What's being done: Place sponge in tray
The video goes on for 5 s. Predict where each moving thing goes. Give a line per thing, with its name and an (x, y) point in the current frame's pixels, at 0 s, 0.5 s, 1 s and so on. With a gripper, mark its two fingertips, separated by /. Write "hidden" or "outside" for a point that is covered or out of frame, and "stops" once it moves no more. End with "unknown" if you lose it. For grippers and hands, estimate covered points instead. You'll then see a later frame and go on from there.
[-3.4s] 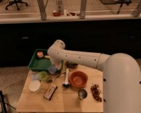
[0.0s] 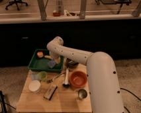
robot's right gripper: (54, 61)/(54, 60) (54, 61)/(54, 60) (55, 61)/(54, 60) (57, 63)/(51, 58) (58, 64)/(48, 56) (57, 64)/(47, 56) (56, 63)/(47, 54) (58, 63)/(49, 53) (60, 63)/(52, 52) (62, 63)/(54, 52) (63, 63)/(55, 52)

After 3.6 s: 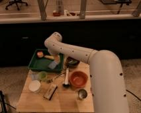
robot's right gripper: (58, 63)/(50, 53) (60, 63)/(53, 52) (62, 63)/(54, 52) (63, 63)/(56, 52) stops

